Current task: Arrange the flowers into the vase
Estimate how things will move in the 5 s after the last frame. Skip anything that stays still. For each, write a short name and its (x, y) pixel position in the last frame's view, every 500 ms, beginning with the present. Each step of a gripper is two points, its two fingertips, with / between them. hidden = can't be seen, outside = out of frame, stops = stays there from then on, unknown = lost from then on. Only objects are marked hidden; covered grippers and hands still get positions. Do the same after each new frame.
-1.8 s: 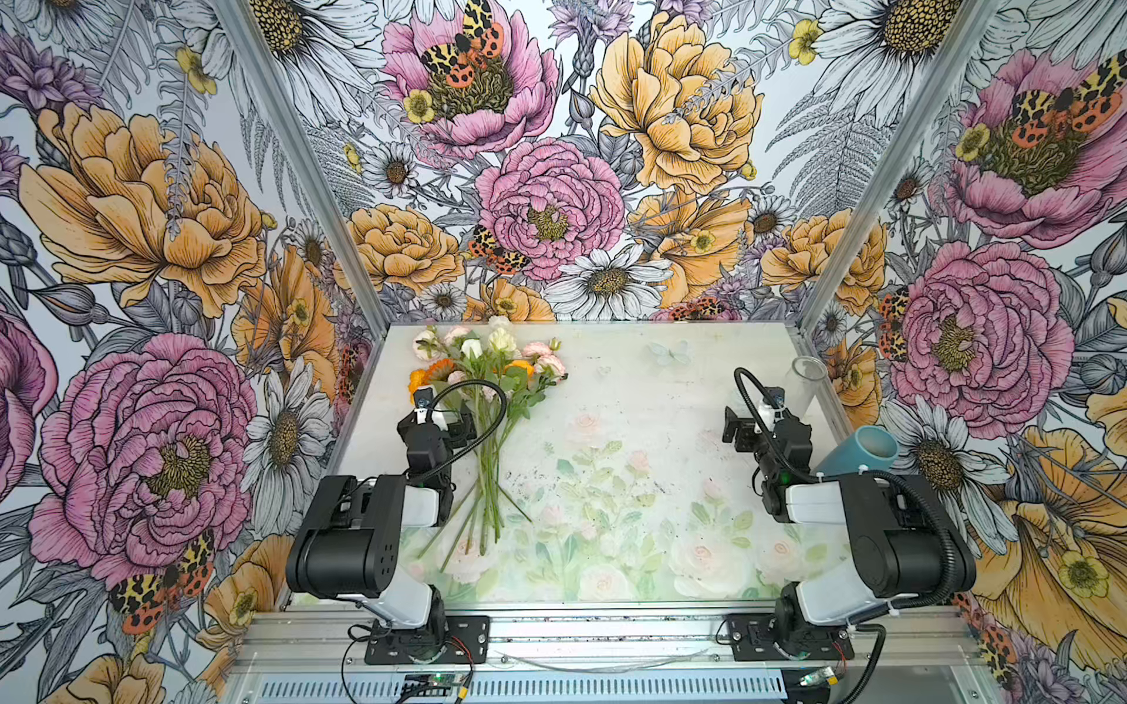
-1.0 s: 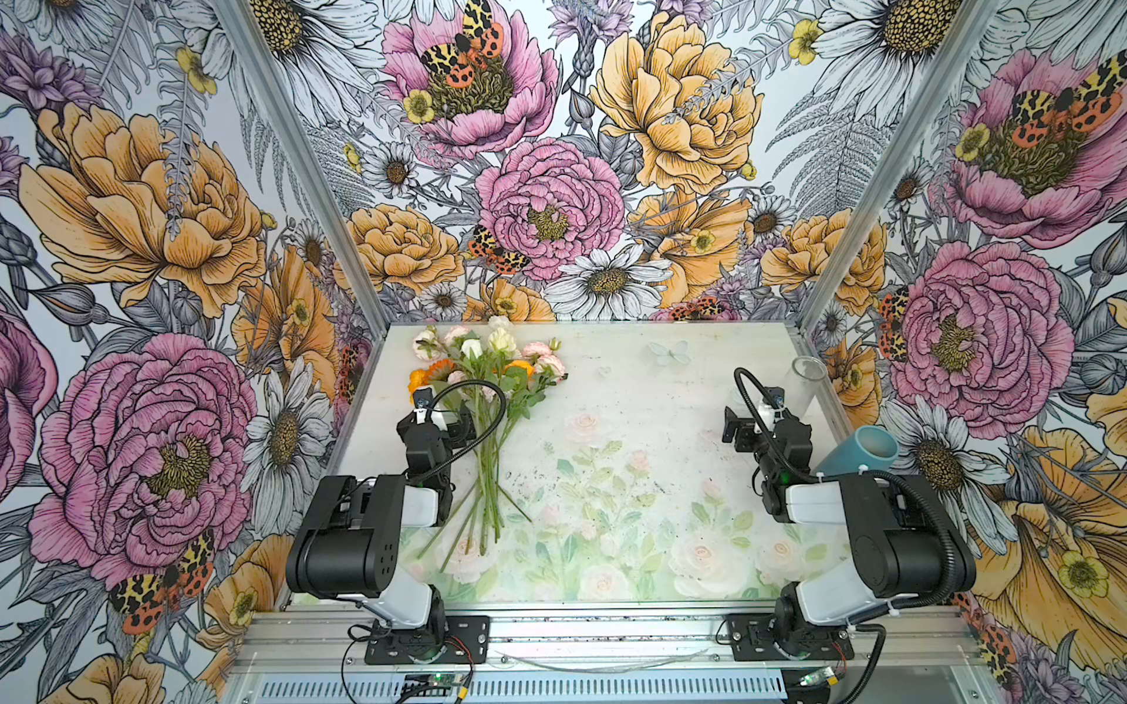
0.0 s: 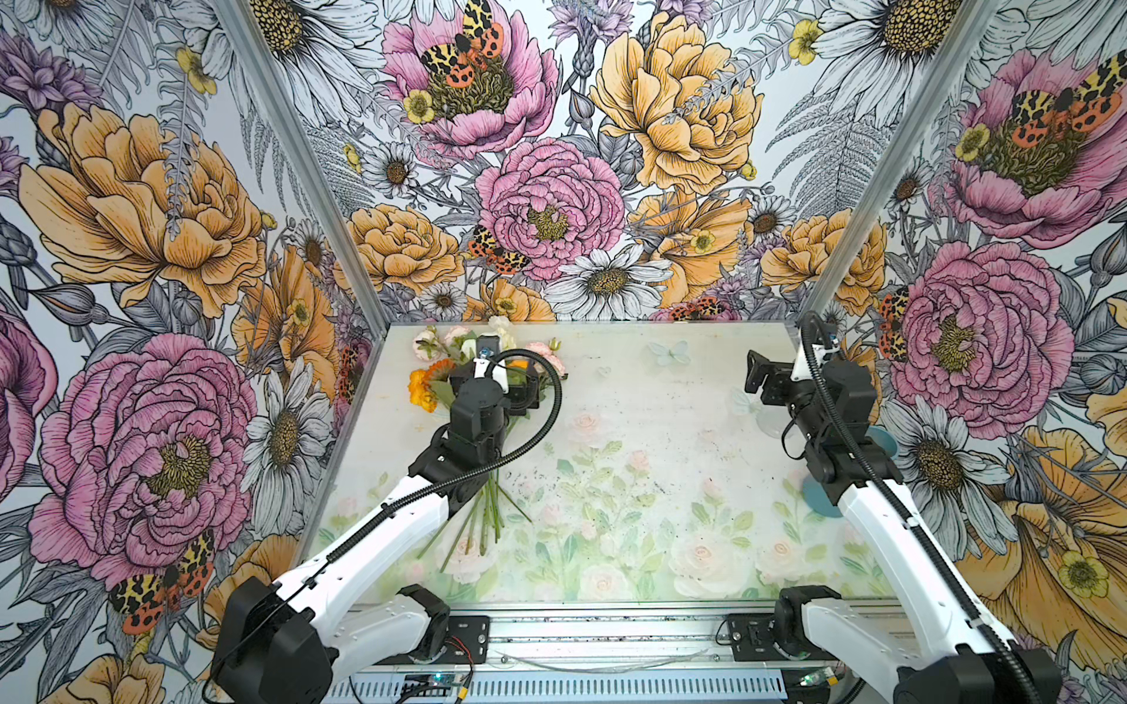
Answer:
left gripper: (463, 373)/(534, 370) (599, 401)/(638, 413) (650, 410)/(678, 429) (658, 413)/(686, 431) (662, 414)/(690, 431) (662, 414)/(690, 430) (661, 414)/(689, 428) stops
right gripper: (747, 389)/(752, 352) (784, 389)/(798, 355) (789, 385)/(803, 354) (782, 379)/(796, 348) (781, 379)/(795, 348) (783, 381)/(797, 350) (786, 383)/(800, 351) (783, 387)/(799, 356) (777, 392)/(796, 363) (771, 396)/(793, 369) (770, 398)/(796, 374)

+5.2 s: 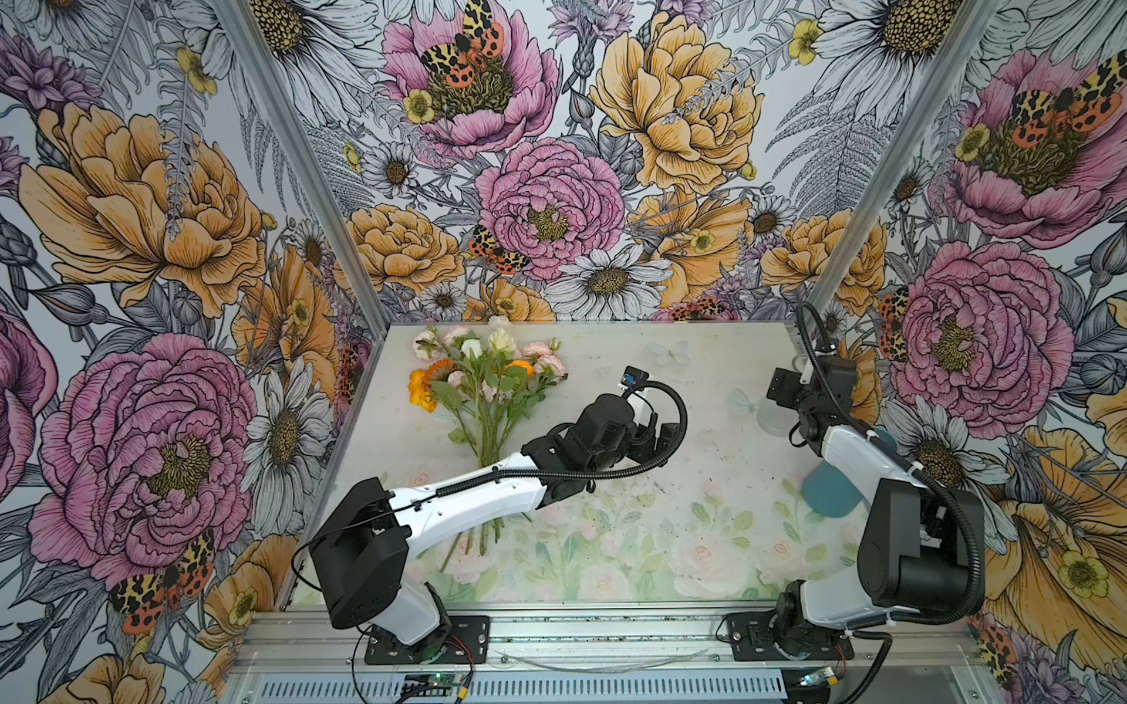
clear glass vase: (791, 400) (791, 400) (787, 398) (747, 398) (674, 393) (622, 394) (611, 406) (599, 418) stops
left gripper: (652, 414)/(680, 428) (650, 419)/(678, 435) (648, 419)/(676, 435) (633, 415)/(662, 431) (567, 410)/(597, 421) (518, 412)/(550, 423) (506, 414)/(540, 423) (494, 415)/(529, 424) (470, 420)/(501, 423) (457, 424)/(484, 424) (461, 426)/(484, 426)
right gripper: (770, 398)/(798, 375) (775, 398)/(803, 375) (775, 400)/(801, 378) (740, 401)/(752, 374) (670, 401)/(673, 373) (615, 401)/(615, 373) (597, 409)/(599, 381) (579, 417)/(583, 389) (611, 409)/(600, 376) (611, 437)/(585, 404) (584, 472)/(554, 445)

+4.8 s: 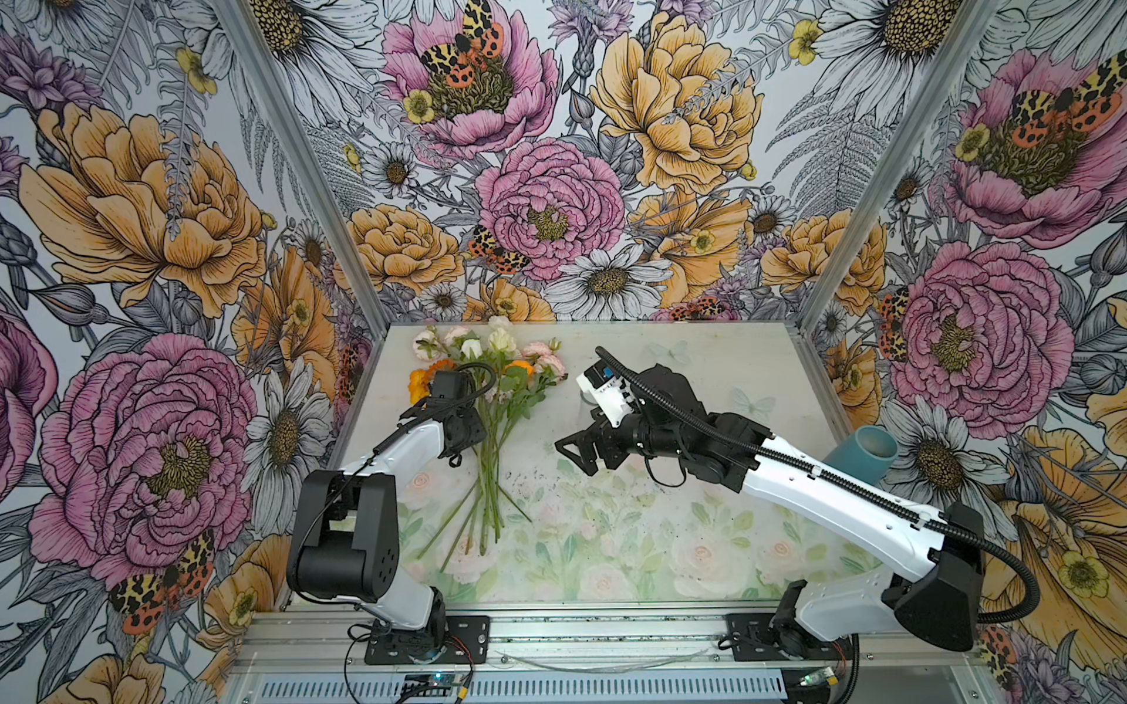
white flower stem: (481, 401) (481, 401) (476, 396) (464, 387) (451, 385) (468, 328) (545, 260) (582, 239) (589, 234) (586, 230) (588, 225)
left gripper: (458, 426)/(484, 426) (467, 427)/(484, 427) (471, 418)/(481, 418) (482, 396)/(490, 396) (478, 385)/(485, 385) (460, 383)/(467, 383) (515, 368)/(522, 369) (542, 362)/(549, 363) (547, 360)/(554, 362) (543, 359)/(559, 362) (535, 357)/(574, 366)
right gripper: (585, 472)/(555, 445) (584, 472)/(554, 445) (581, 473)/(552, 447) (579, 473)/(550, 446) (580, 469)/(552, 440) (590, 437)/(563, 407) (573, 396)/(545, 366) (566, 374)/(539, 344) (559, 354)/(541, 333) (549, 335)/(543, 329) (551, 329)/(546, 324)

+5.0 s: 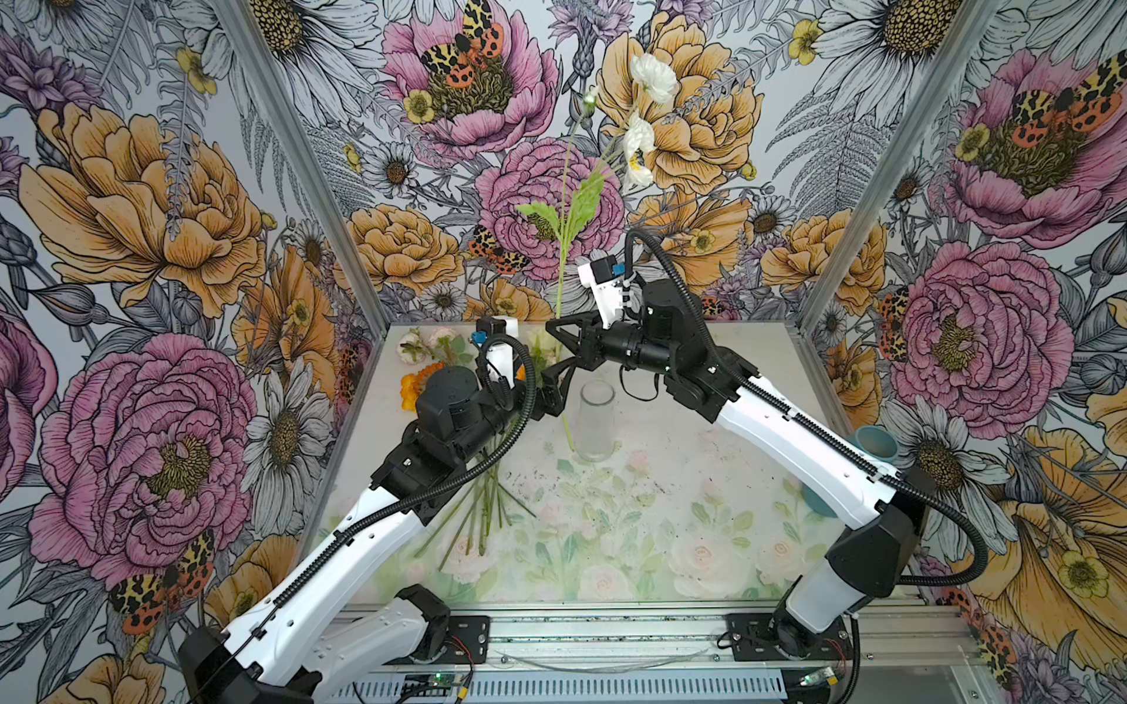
white flower stem: (588, 225) (637, 216) (681, 211) (647, 274) (627, 296) (619, 301) (592, 297) stops
left gripper: (535, 357)/(574, 366) (529, 376)/(572, 385) (523, 394)/(570, 403) (534, 402)/(580, 411) (539, 408)/(583, 417) (539, 408)/(583, 417) (538, 408)/(582, 417) (496, 410)/(537, 417) (439, 421)/(481, 422) (431, 424)/(474, 424) (449, 426)/(484, 426)
right gripper: (551, 329)/(546, 324) (581, 314)/(577, 307) (609, 301)/(605, 293) (596, 345)/(593, 338) (586, 368)/(583, 361) (589, 393)/(575, 372) (592, 405)/(575, 376) (609, 425)/(590, 390) (622, 454)/(599, 415) (615, 473)/(586, 436) (611, 482)/(581, 445)

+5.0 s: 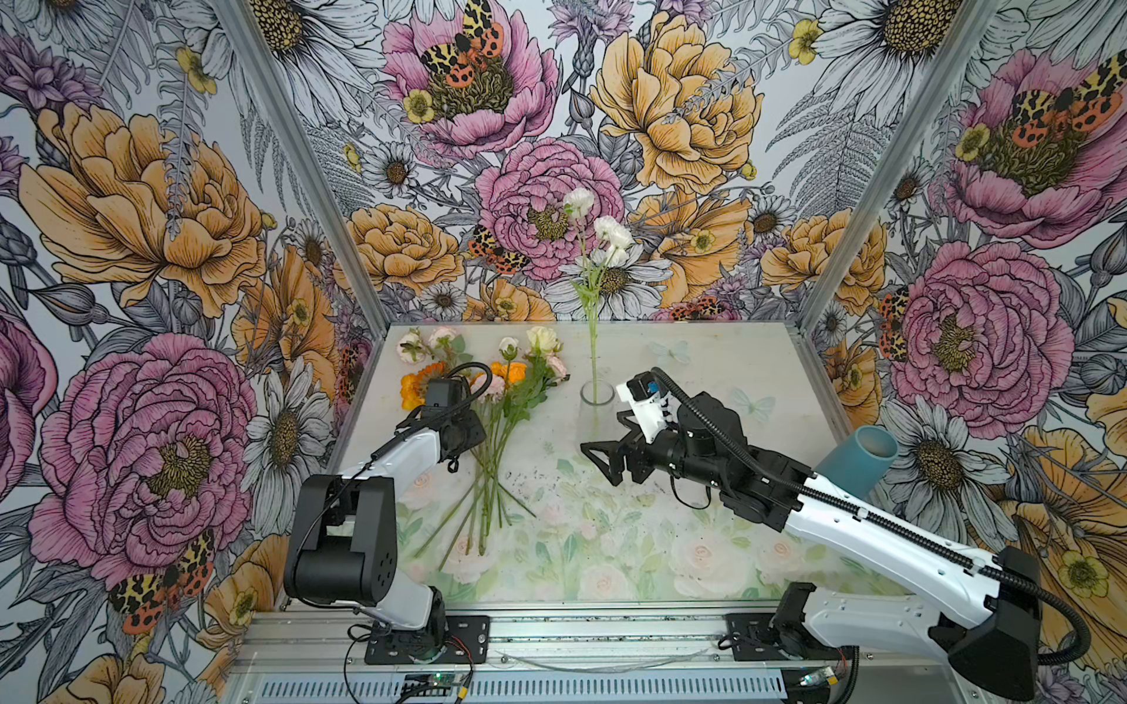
pink rose stem: (453, 398) (453, 398) (453, 398) (453, 398) (449, 377) (445, 357) (463, 315) (490, 279) (496, 275) (505, 242) (592, 178)
left gripper: (449, 426)/(484, 426) (460, 428)/(488, 426) (463, 429)/(490, 428) (475, 424)/(482, 424) (470, 417)/(477, 417) (465, 409)/(472, 409) (479, 403)/(486, 403) (503, 397)/(510, 397) (514, 391)/(527, 393) (501, 392)/(533, 398) (503, 400)/(546, 408)
right gripper: (611, 482)/(581, 445) (600, 489)/(569, 456) (600, 489)/(569, 454) (602, 488)/(570, 452) (599, 485)/(567, 449) (595, 482)/(563, 446) (569, 440)/(537, 406) (540, 397)/(510, 367) (524, 383)/(508, 368) (531, 348)/(526, 342) (595, 301)/(591, 295)

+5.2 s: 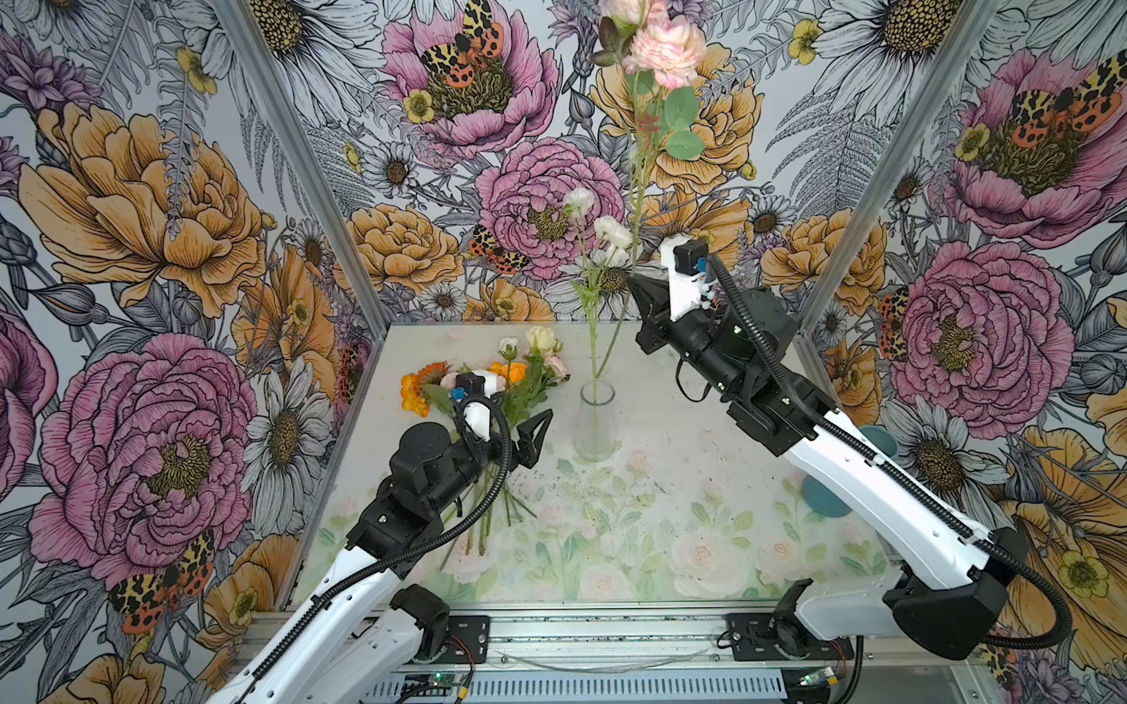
white flower stem: (595, 294) (595, 294) (595, 294) (595, 294) (593, 294) (592, 294) (585, 296) (577, 298) stops
pink rose stem: (645, 150) (655, 179) (644, 229) (636, 266) (633, 279) (629, 293) (642, 302) (659, 310) (673, 317) stops
left gripper: (509, 403)/(553, 412) (510, 406)/(554, 415) (511, 408)/(555, 417) (513, 412)/(557, 421) (518, 416)/(561, 425) (524, 420)/(566, 429) (506, 423)/(546, 429) (483, 426)/(519, 428) (469, 426)/(501, 426) (490, 416)/(517, 417) (511, 407)/(532, 408)
right gripper: (630, 282)/(627, 275) (635, 299)/(631, 292) (626, 325)/(622, 320) (622, 352)/(618, 345) (618, 366)/(614, 359) (614, 379)/(610, 372) (620, 399)/(612, 381) (630, 420)/(615, 388) (635, 441)/(615, 399) (624, 462)/(599, 423) (613, 484)/(583, 447)

